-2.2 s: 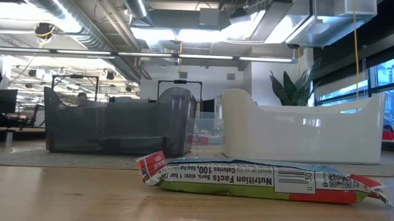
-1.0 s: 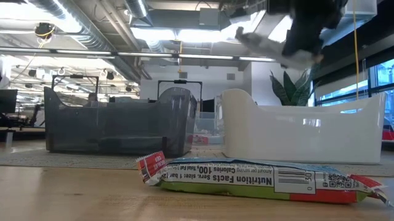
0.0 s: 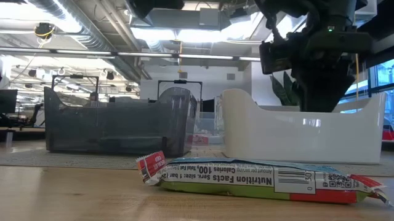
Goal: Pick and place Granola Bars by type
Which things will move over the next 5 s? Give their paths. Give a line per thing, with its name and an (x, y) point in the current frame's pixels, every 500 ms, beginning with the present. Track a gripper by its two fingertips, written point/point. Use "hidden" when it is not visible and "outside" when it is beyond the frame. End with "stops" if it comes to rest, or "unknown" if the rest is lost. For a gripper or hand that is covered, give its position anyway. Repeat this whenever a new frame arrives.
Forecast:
green and red granola bar: (263, 179) (263, 179) (263, 179) (263, 179) (263, 179) (263, 179) (263, 179) (262, 179) (261, 179) (252, 151) (229, 52)
robot's left gripper: (181, 4)/outside (181, 8)/outside outside outside (178, 1)/outside (172, 7)/outside (171, 6)/outside (171, 6)/outside (172, 5)/outside (172, 5)/outside outside
robot's right gripper: (309, 134)/(306, 136) (316, 133)/(312, 136) (310, 133)/(306, 136) (285, 41)/(279, 58) outside (283, 100)/(258, 118) (300, 199)/(269, 177) (296, 200)/(267, 178) (293, 198)/(273, 183) (288, 182)/(270, 172) outside/(222, 12)

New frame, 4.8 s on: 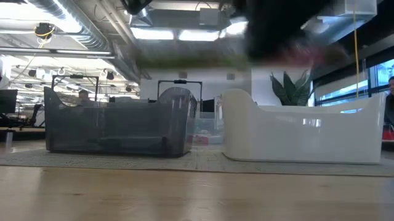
green and red granola bar: (229, 52) hidden (217, 91) (213, 110) (209, 126) (208, 129) (208, 133) stops
robot's left gripper: outside outside outside outside outside outside (147, 31)/(141, 27) (140, 74)/(135, 72) (137, 109)/(130, 110) (149, 120)/(143, 123) (146, 121)/(143, 125)
robot's right gripper: (258, 64)/(244, 72) outside (230, 66)/(227, 63) (218, 113)/(217, 111) (222, 126)/(220, 125) (212, 123)/(212, 125) (217, 83)/(219, 88) (234, 31)/(237, 39) (250, 20)/(250, 31) (258, 30)/(259, 42) (258, 30)/(259, 42)

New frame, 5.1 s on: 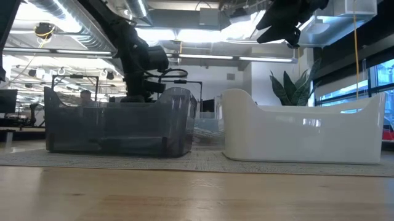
blue-grey granola bar: hidden hidden hidden hidden hidden hidden hidden hidden hidden (153, 70) (143, 97)
robot's left gripper: (146, 121)/(143, 125) (150, 122)/(146, 125) (149, 126)/(144, 129) (134, 141)/(130, 143) (124, 142)/(120, 144) (126, 142)/(123, 144) (126, 143)/(124, 144) (129, 138)/(127, 139) (142, 99)/(142, 99) (144, 60)/(141, 55) (137, 73)/(133, 69)
robot's right gripper: (258, 30)/(259, 43) (258, 30)/(259, 43) (258, 30)/(259, 43) (258, 31)/(259, 43) (258, 31)/(260, 44) (258, 31)/(260, 44) (258, 31)/(260, 44) (259, 32)/(260, 44) (259, 32)/(260, 45) (261, 36)/(259, 44) (262, 37)/(261, 46)

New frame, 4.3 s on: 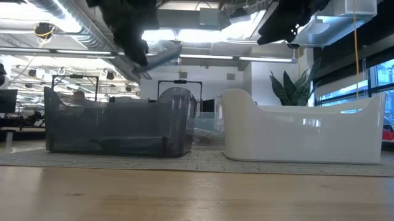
blue-grey granola bar: (156, 60) (147, 86) (138, 113) (130, 135) (130, 138) (129, 140) stops
robot's left gripper: (147, 70)/(145, 67) (140, 62)/(136, 59) (131, 103)/(127, 102) (116, 134)/(112, 134) (113, 125)/(104, 123) (143, 60)/(140, 55) (145, 57)/(146, 55) (144, 60)/(144, 61) (140, 65)/(140, 65) stops
robot's right gripper: (260, 35)/(259, 44) (262, 37)/(260, 46) (262, 37)/(261, 46) (261, 36)/(261, 46) (250, 20)/(250, 32) (236, 29)/(242, 39) (229, 83)/(237, 86) (215, 98)/(227, 101) (212, 111)/(225, 115) (211, 132)/(225, 134) (216, 142)/(228, 143)

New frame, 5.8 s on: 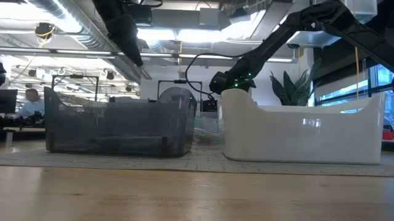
orange Chewy granola bar: hidden hidden (216, 92) (242, 43) (283, 80) (298, 103) hidden hidden hidden hidden hidden
robot's right gripper: (220, 142)/(224, 143) (220, 140)/(222, 140) (219, 104)/(221, 105) (255, 53)/(255, 56) (307, 91)/(304, 94) (324, 117)/(321, 119) (322, 108)/(316, 115) (250, 53)/(255, 63) (230, 67)/(239, 70) (233, 80)/(246, 81) (228, 72)/(242, 75)

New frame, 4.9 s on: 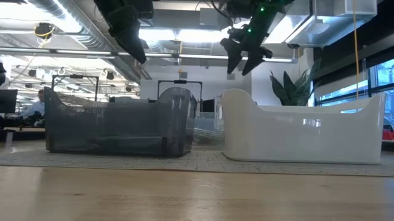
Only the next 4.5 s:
red and blue granola bar: hidden hidden hidden hidden hidden hidden hidden hidden (204, 76) (198, 95)
robot's right gripper: (230, 74)/(244, 76) (229, 99)/(242, 101) (237, 123)/(250, 123) (245, 128)/(259, 128) (245, 136)/(260, 136) (247, 142)/(262, 142) (252, 142)/(258, 142) (246, 137)/(250, 138) (204, 84)/(207, 88) (201, 92)/(202, 94)

